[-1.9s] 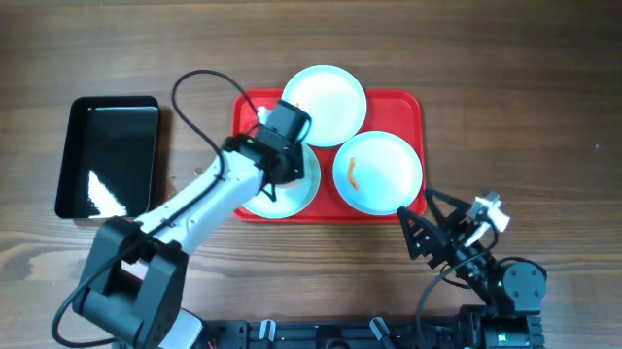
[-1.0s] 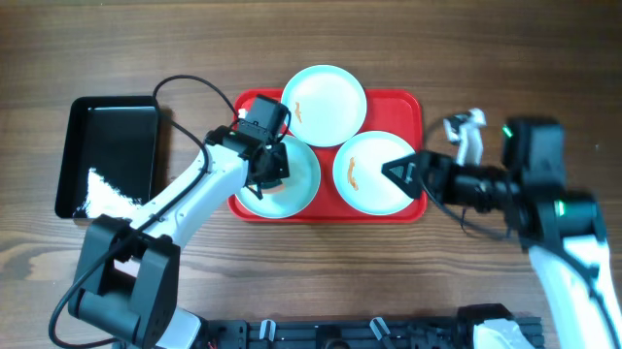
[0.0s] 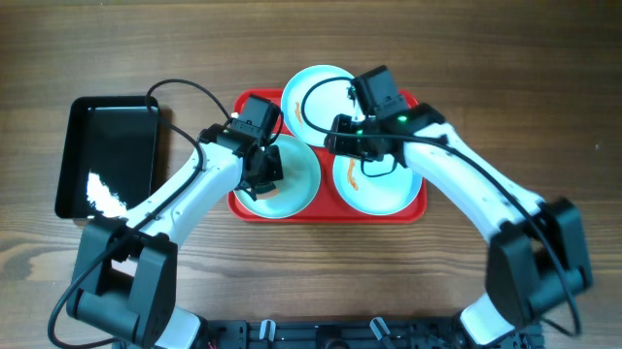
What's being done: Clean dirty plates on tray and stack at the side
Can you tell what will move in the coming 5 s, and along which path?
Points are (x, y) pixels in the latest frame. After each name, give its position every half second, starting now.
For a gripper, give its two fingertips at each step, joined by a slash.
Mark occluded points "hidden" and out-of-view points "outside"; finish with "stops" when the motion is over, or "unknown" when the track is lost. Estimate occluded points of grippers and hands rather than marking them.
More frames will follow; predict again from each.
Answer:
light teal plate: (324, 106) (324, 106) (324, 106) (324, 106) (324, 106) (327, 103) (335, 99) stops
orange sponge: (265, 184) (262, 185) (258, 185) (257, 185) (259, 182) (262, 179) (277, 179) (283, 183) (278, 187) (267, 183) (262, 177)
robot's left gripper: (263, 174)/(263, 174) (263, 175)/(263, 175) (261, 178)/(261, 178) (253, 175)/(253, 175) (258, 168)/(258, 168) (261, 168)/(261, 168) (281, 168)/(281, 168) (285, 174)/(285, 174) (275, 179)/(275, 179) (257, 174)/(257, 174) (248, 166)/(248, 166)
robot's right gripper: (325, 142)/(342, 146) (309, 149)/(323, 151) (310, 154)/(324, 155) (310, 163)/(320, 164) (315, 165)/(317, 165) (317, 169)/(319, 169) stops

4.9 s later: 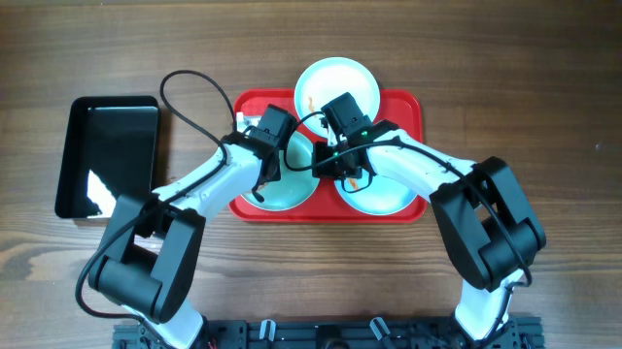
orange sponge: (262, 178) (260, 171) (290, 174) (284, 174) (278, 174) (274, 174) (270, 173) (265, 174) (259, 176) (252, 178) (251, 174)
robot's left gripper: (248, 166)/(248, 166) (255, 148)/(255, 148) (291, 165)/(291, 165) (297, 168)/(297, 168) (266, 161)/(266, 160) (246, 166)/(247, 166) (255, 169)/(256, 169) (278, 176)/(278, 176) (270, 185)/(270, 185) (249, 174)/(249, 174) (237, 161)/(237, 161)

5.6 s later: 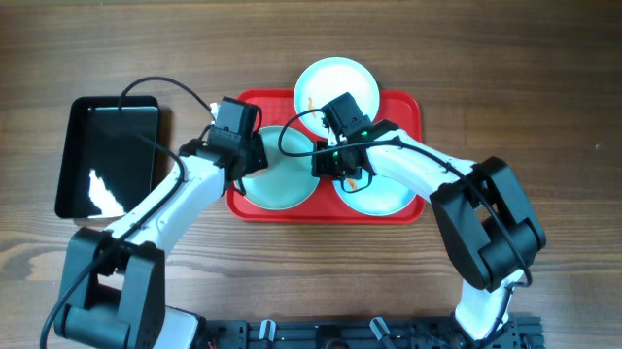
light teal plate: (278, 168) (278, 169) (277, 170) (277, 171) (277, 170) (277, 169) (276, 153) (311, 140) (321, 135) (313, 136) (309, 133)
orange sponge: (253, 165) (254, 168) (255, 171) (256, 174) (244, 172) (239, 178) stops
robot's left gripper: (247, 152)/(247, 152) (280, 158)/(280, 158) (279, 160)/(279, 160) (248, 162)/(248, 162) (231, 158)/(231, 158) (229, 168)/(229, 168) (224, 174)/(224, 174) (229, 174)/(229, 174) stops
robot's right gripper: (317, 171)/(317, 171) (317, 171)/(317, 171) (317, 171)/(317, 171) (316, 171)/(316, 171) (316, 171)/(317, 171) (315, 169)/(316, 169) (320, 148)/(321, 148) (357, 135)/(358, 135) (364, 128)/(365, 128) (354, 129)/(354, 129) (347, 121)/(348, 121)

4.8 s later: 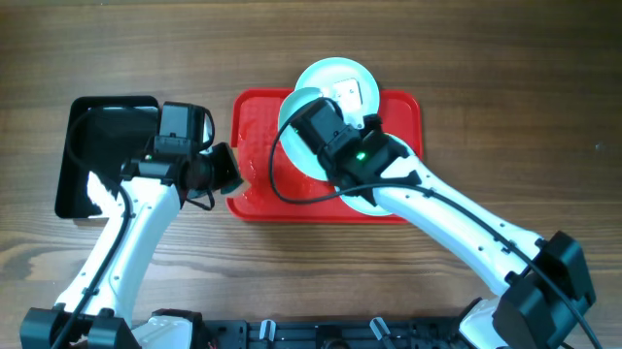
light teal plate: (313, 134) (302, 131) (311, 116) (313, 103) (312, 101) (309, 106) (299, 127) (304, 119) (306, 112) (355, 91) (430, 83)
orange sponge: (235, 178) (235, 178) (235, 178) (237, 178) (237, 177) (237, 177) (237, 177) (237, 177) (238, 175) (239, 174) (247, 174)
robot's right gripper: (358, 124)/(358, 124) (339, 115)/(339, 115) (348, 103)/(349, 102) (344, 88)/(345, 88) (338, 91)/(338, 90) (336, 93)/(337, 93) (330, 122)/(330, 122) (334, 103)/(334, 103) (328, 106)/(329, 106) (357, 101)/(357, 101) (481, 99)/(481, 99)

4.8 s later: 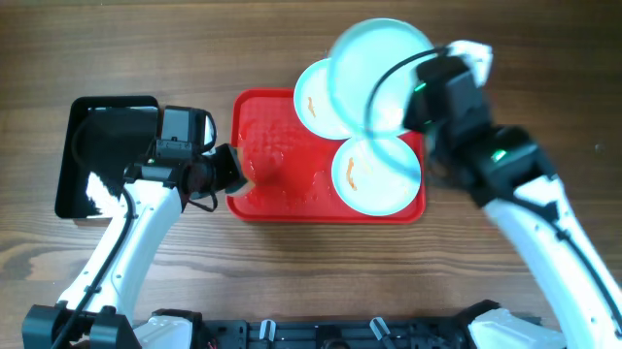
light teal plate: (384, 78) (499, 90) (539, 117) (542, 127) (538, 133) stops
light teal plate: (336, 98) (336, 98) (336, 98) (336, 98) (336, 98) (336, 98) (336, 98) (336, 98) (334, 98) (323, 95) (304, 99)
orange sponge: (240, 174) (259, 174) (262, 176) (263, 176) (263, 173) (266, 171) (271, 178) stops
robot's left gripper: (234, 170)/(234, 170) (254, 170)/(254, 170) (259, 173)/(259, 173) (259, 173)/(259, 173) (260, 171)/(260, 171) (263, 167)/(263, 167) (269, 174)/(270, 174) stops
robot's right gripper: (434, 91)/(434, 91) (539, 118)/(540, 119) (569, 148)/(570, 148) (569, 154)/(575, 163) (558, 123)/(577, 163) (446, 68)/(468, 79) (372, 81)/(395, 86) (369, 96)/(385, 101) (365, 102)/(372, 104) (365, 99)/(365, 99) (346, 100)/(346, 100)

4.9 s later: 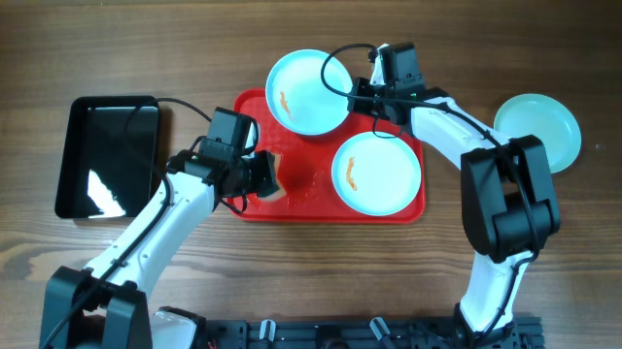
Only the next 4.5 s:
light teal plate: (309, 92) (283, 127) (282, 154) (276, 170) (274, 176) (275, 175) (274, 172) stops
orange sponge: (271, 178) (259, 172) (248, 181) (250, 185) (251, 187) (251, 185) (252, 180) (259, 177) (268, 179) (275, 180)
robot's left gripper: (269, 175)/(270, 175) (254, 168)/(254, 168) (242, 176)/(243, 176) (246, 182)/(246, 182) (246, 182)/(246, 182) (246, 180)/(246, 180) (247, 176)/(247, 176) (258, 169)/(258, 169) (271, 167)/(271, 167) (271, 173)/(271, 173)
robot's right gripper: (349, 96)/(349, 96) (323, 128)/(323, 128) (324, 159)/(324, 159) (311, 178)/(311, 178) (303, 182)/(315, 182) (300, 176)/(320, 176) (312, 166)/(313, 166) stops

